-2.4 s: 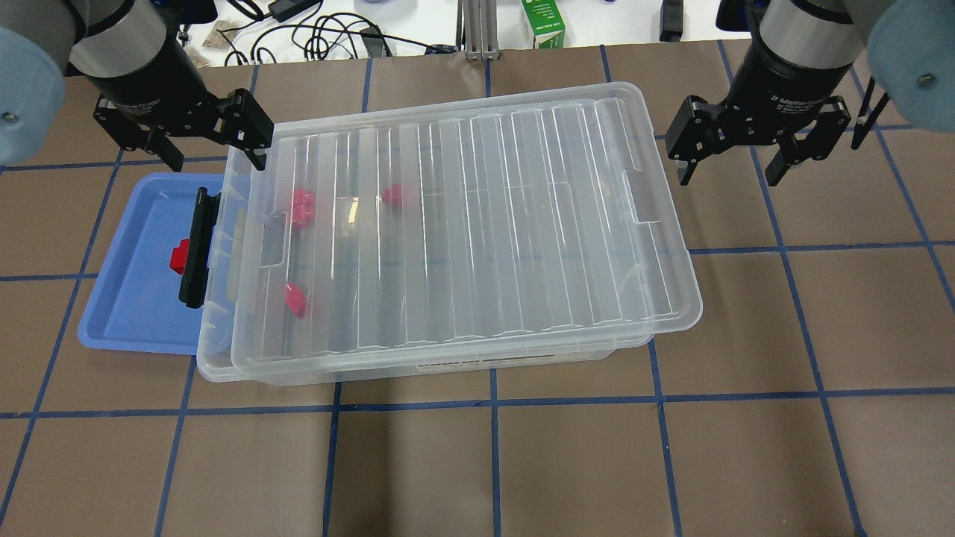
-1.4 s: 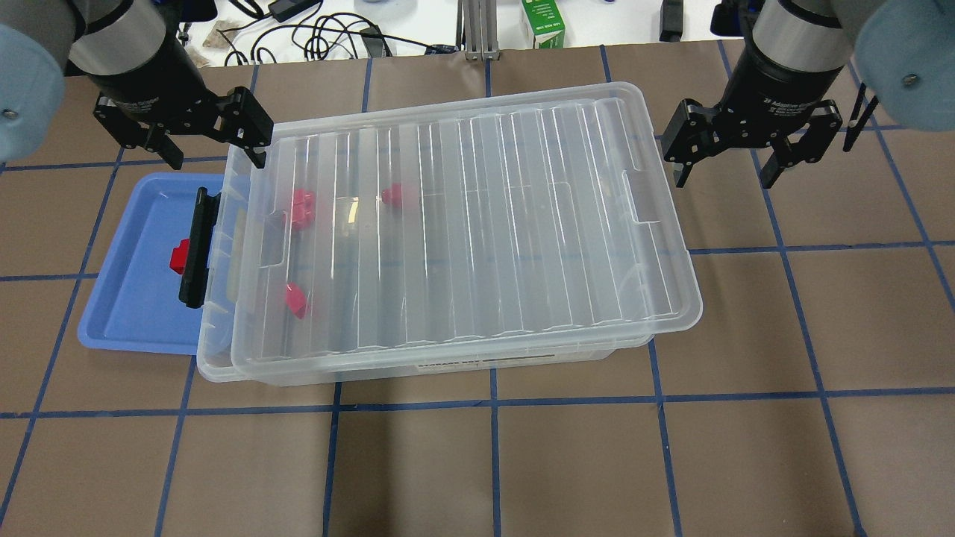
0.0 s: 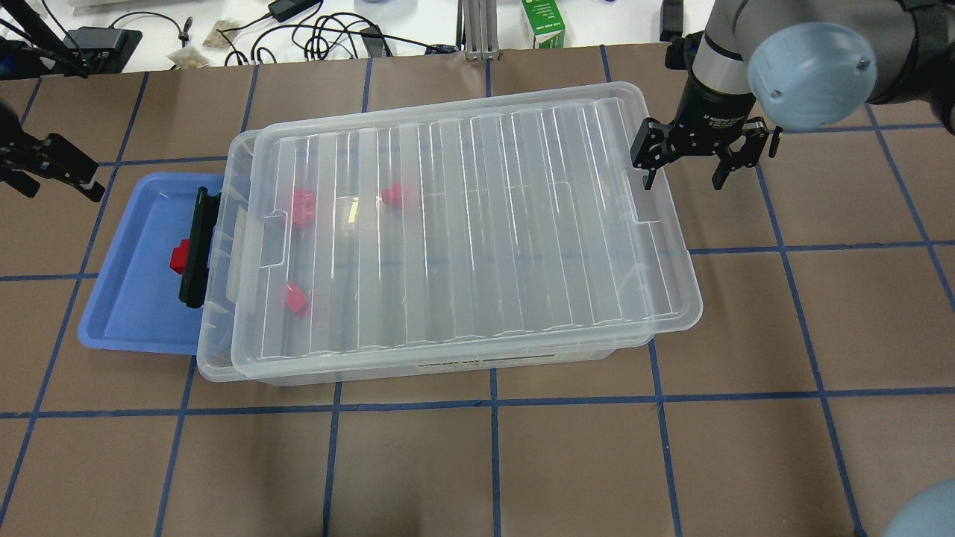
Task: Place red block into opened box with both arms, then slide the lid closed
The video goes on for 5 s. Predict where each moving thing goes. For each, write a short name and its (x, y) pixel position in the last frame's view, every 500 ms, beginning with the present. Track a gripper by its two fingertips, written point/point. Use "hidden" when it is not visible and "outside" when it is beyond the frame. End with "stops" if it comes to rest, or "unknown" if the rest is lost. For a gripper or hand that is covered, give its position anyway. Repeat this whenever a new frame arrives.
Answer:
clear plastic lid: (458, 227) (459, 227) (460, 227) (465, 225) (489, 222) (504, 222) (512, 221) (527, 220) (547, 218) (561, 218) (573, 217)
red block: (184, 257) (184, 257) (184, 257) (184, 257) (184, 257) (184, 257) (184, 257) (184, 257) (184, 257) (172, 251) (143, 229)
robot's left gripper: (40, 194)/(100, 197) (93, 222)/(141, 221) (128, 240)/(173, 238) (149, 250)/(191, 245) (167, 254)/(208, 246) (168, 253)/(209, 245) (169, 252)/(210, 244) (172, 256)/(212, 246) (175, 262)/(204, 255) (170, 258)/(187, 254) (143, 238)/(162, 233)
robot's right gripper: (649, 184)/(713, 185) (646, 186)/(708, 186) (646, 182)/(708, 183) (652, 181)/(714, 181) (671, 177)/(733, 177) (686, 176)/(749, 174) (698, 176)/(762, 171) (711, 176)/(776, 168) (735, 176)/(799, 168) (747, 178)/(811, 166) (762, 178)/(827, 166)

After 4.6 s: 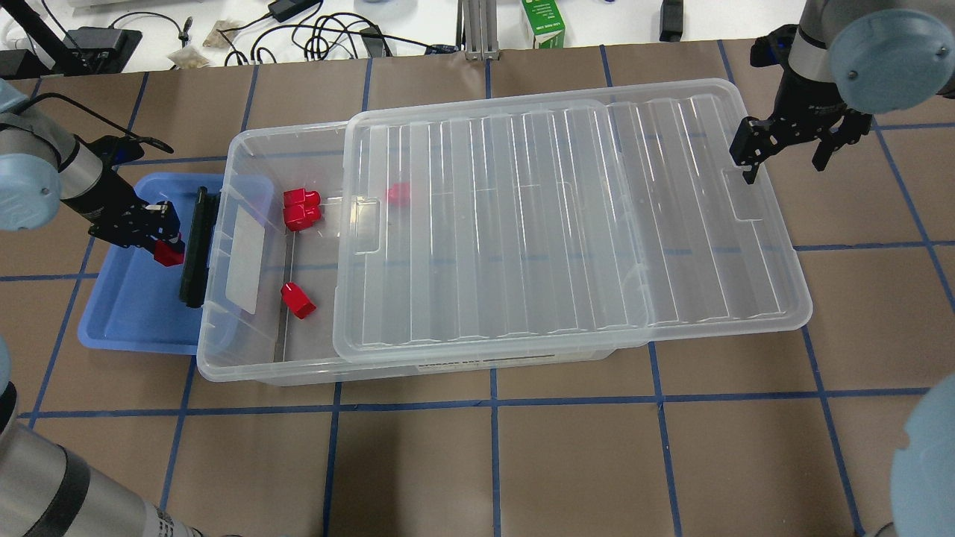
red block: (169, 249) (135, 222) (126, 180) (177, 171) (214, 174) (245, 199) (276, 230) (306, 261) (317, 273) (325, 278) (328, 277)
robot's left gripper: (165, 255)/(183, 251) (132, 228)/(151, 224) (122, 183)/(144, 180) (173, 172)/(197, 170) (197, 174)/(221, 170) (267, 214)/(290, 213) (297, 257)/(317, 257) (306, 273)/(326, 272) (311, 275)/(330, 275) (313, 279)/(332, 278) (303, 272)/(336, 271)
robot's right gripper: (750, 178)/(815, 166) (764, 178)/(829, 166) (768, 178)/(831, 165) (767, 175)/(831, 163) (780, 158)/(850, 144) (798, 156)/(882, 149) (781, 168)/(871, 168) (740, 178)/(827, 178) (732, 185)/(816, 185) stops

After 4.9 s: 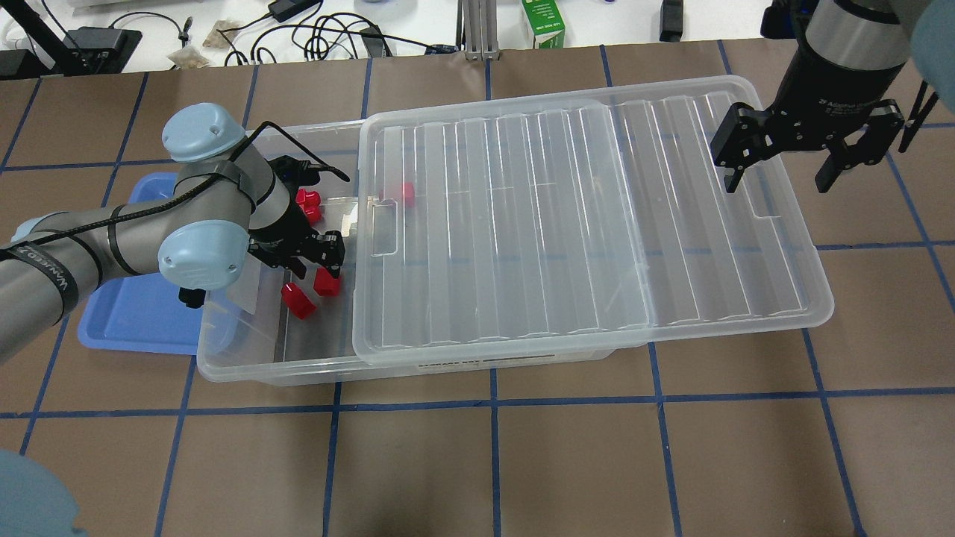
clear plastic lid: (582, 216) (582, 216) (582, 216) (582, 216) (582, 216) (582, 216) (582, 216) (578, 216) (562, 217) (537, 219) (512, 221)
robot's left gripper: (305, 275)/(336, 274) (282, 237)/(326, 236) (231, 193)/(293, 191) (193, 175)/(265, 176) (198, 175)/(270, 177) (189, 163)/(264, 165) stops
robot's right gripper: (732, 186)/(816, 186) (733, 186)/(817, 186) (745, 182)/(829, 182) (803, 169)/(881, 167) (814, 170)/(884, 166) (803, 177)/(868, 172) (799, 184)/(863, 180) (792, 193)/(855, 189) (773, 190)/(836, 187) (751, 188)/(815, 187) (723, 188)/(788, 188)

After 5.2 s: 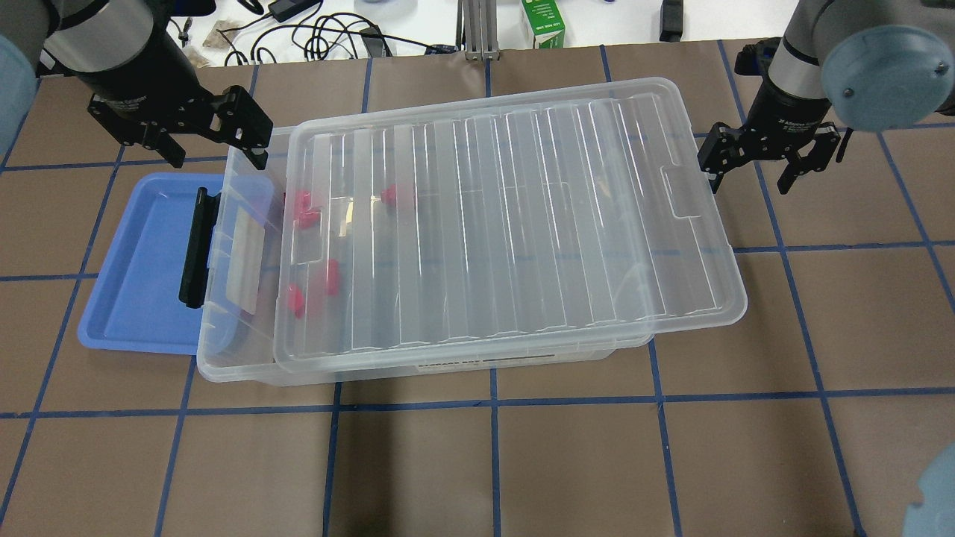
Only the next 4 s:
clear plastic lid: (503, 222) (475, 225) (465, 226) (458, 226) stops
robot's right gripper: (714, 188)/(779, 189) (687, 187)/(751, 191) (674, 188)/(738, 192) (672, 186)/(735, 190) (687, 166)/(758, 170) (709, 173)/(794, 179) (679, 192)/(765, 198) stops

